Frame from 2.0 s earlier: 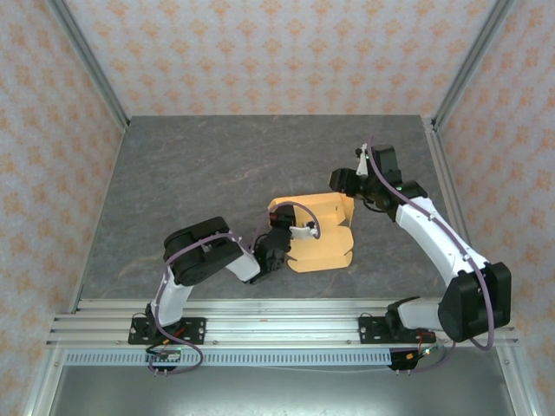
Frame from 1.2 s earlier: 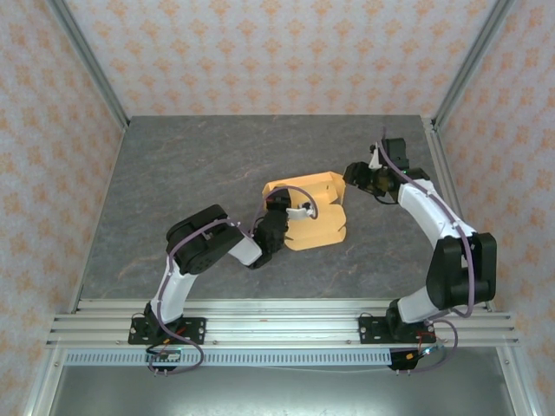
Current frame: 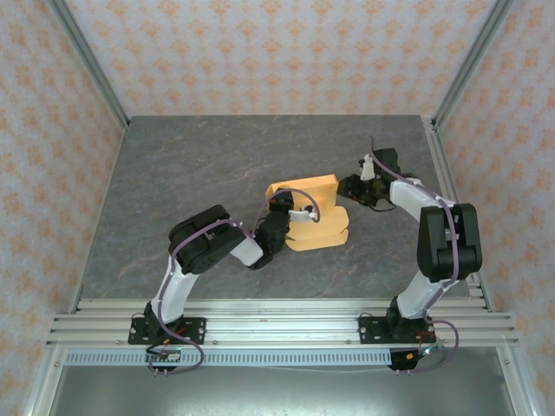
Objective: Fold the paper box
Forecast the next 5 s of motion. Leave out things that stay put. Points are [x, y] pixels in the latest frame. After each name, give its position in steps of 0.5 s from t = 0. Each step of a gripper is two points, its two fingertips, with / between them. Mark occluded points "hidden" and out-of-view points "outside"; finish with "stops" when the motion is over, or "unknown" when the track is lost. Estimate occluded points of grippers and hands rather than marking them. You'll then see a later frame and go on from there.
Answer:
robot's left gripper: [286, 187]/[286, 187] [285, 187]/[285, 187] [287, 186]/[287, 186] [287, 186]/[287, 186] [285, 185]/[285, 185] [285, 185]/[285, 185] [271, 167]/[282, 179] [206, 163]/[229, 165] [216, 200]/[244, 197] [227, 195]/[256, 194] [231, 199]/[260, 198]
robot's right gripper: [339, 191]/[348, 195] [333, 194]/[342, 197] [330, 192]/[339, 194] [332, 188]/[343, 189] [327, 176]/[336, 176] [330, 186]/[331, 186] [328, 186]/[328, 186] [323, 188]/[323, 188] stops

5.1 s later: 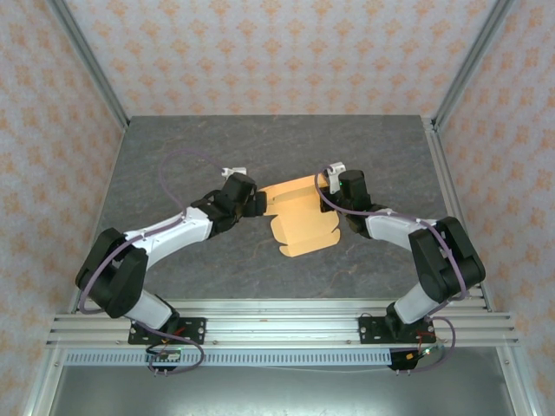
robot's left gripper: [231, 198]/[259, 198] [237, 193]/[264, 193] [239, 192]/[266, 191] [221, 205]/[243, 198] [265, 230]/[279, 227] [262, 217]/[271, 216] [214, 203]/[224, 199] [235, 196]/[243, 195] [251, 202]/[258, 201] [254, 201]/[262, 201] [259, 200]/[267, 200]

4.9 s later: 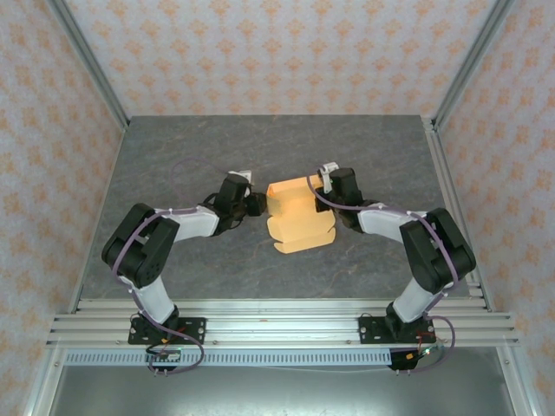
orange paper box: [298, 213] [301, 213] [305, 214] [304, 215] [301, 216] [298, 215] [295, 214] [290, 212] [288, 211] [288, 213] [284, 215]
robot's left gripper: [256, 200]/[263, 199] [258, 202]/[271, 200] [257, 202]/[273, 205] [255, 206]/[271, 211] [252, 206]/[269, 212] [262, 205]/[278, 212] [263, 200]/[275, 204] [263, 192]/[267, 192] [262, 189]/[263, 189] [263, 190]/[264, 190] [254, 190]/[255, 190]
robot's right gripper: [320, 190]/[320, 190] [319, 190]/[319, 190] [321, 190]/[321, 190] [319, 191]/[319, 191] [317, 191]/[317, 191] [316, 191]/[316, 191] [315, 192]/[315, 192] [313, 192]/[313, 192] [306, 197]/[311, 196] [311, 194]/[313, 194] [306, 189]/[307, 189]

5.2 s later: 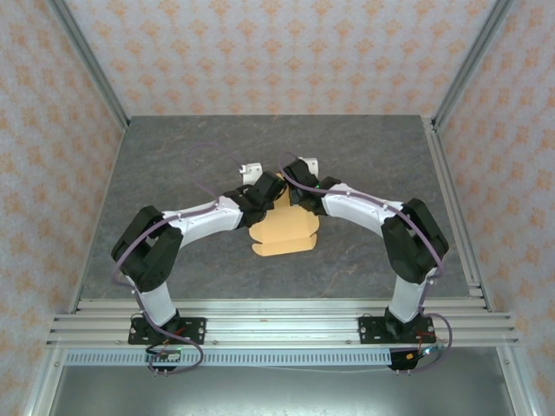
orange paper box: [283, 215] [280, 217] [280, 217] [284, 221] [288, 229] [292, 227] [289, 221] stops
robot's left gripper: [253, 192]/[254, 191] [249, 197]/[250, 197] [236, 198]/[257, 194] [214, 190]/[243, 181] [203, 191]/[233, 185] [203, 192]/[233, 186] [206, 194]/[234, 187] [207, 192]/[236, 186] [201, 190]/[231, 183] [189, 188]/[221, 183] [196, 188]/[227, 184]
robot's right gripper: [305, 191]/[306, 191] [301, 196]/[302, 196] [306, 197]/[307, 197] [305, 199]/[306, 199] [302, 206]/[303, 206] [308, 214]/[313, 211] [302, 211]/[315, 202] [288, 175]/[308, 165] [265, 148]/[300, 136] [303, 108]/[348, 99] [355, 164]/[401, 157]

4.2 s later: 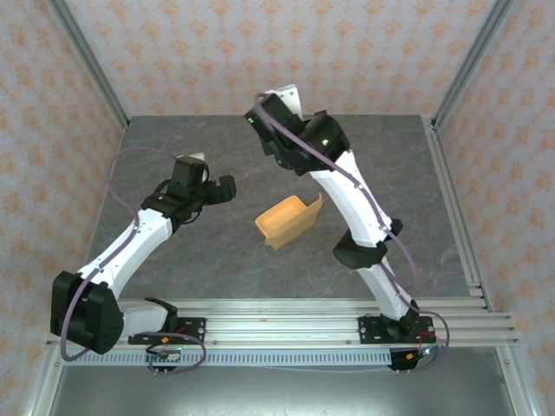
orange paper box: [288, 220] [288, 220] [288, 220] [288, 220] [288, 220] [287, 220] [284, 219] [276, 222] [274, 226] [283, 222] [285, 219]
robot's left gripper: [198, 189]/[228, 184] [188, 188]/[219, 183] [213, 194]/[241, 195] [248, 201]/[265, 205] [236, 197]/[253, 199] [232, 194]/[250, 196] [230, 193]/[249, 196] [228, 191]/[247, 193] [211, 187]/[231, 186] [201, 193]/[221, 190] [199, 191]/[219, 187]
robot's right gripper: [276, 132]/[315, 122] [331, 113]/[379, 104] [374, 186]/[419, 185] [346, 213]/[383, 217] [313, 214]/[340, 228] [297, 197]/[324, 213] [302, 205]/[320, 213] [297, 202]/[305, 204] [291, 199]/[291, 198] [283, 186]/[283, 186] [278, 198]/[282, 190]

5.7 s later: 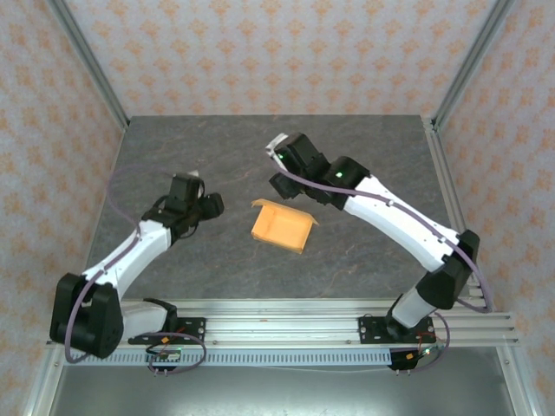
orange paper box: [284, 224] [284, 224] [284, 222] [284, 221] [280, 217] [278, 212] [280, 203] [282, 206] [282, 213] stops
robot's left gripper: [201, 206]/[217, 201] [225, 217]/[242, 216] [230, 197]/[249, 197] [230, 199]/[249, 199] [231, 199]/[254, 200] [231, 191]/[257, 192] [244, 170]/[270, 172] [233, 189]/[256, 189] [212, 226]/[225, 223] [227, 228]/[246, 222] [246, 221]/[259, 217]
robot's right gripper: [280, 179]/[299, 163] [340, 211]/[364, 214] [315, 240]/[335, 247] [304, 228]/[323, 238] [303, 225]/[316, 231] [300, 224]/[310, 227] [300, 224]/[314, 226] [308, 220]/[315, 221] stops

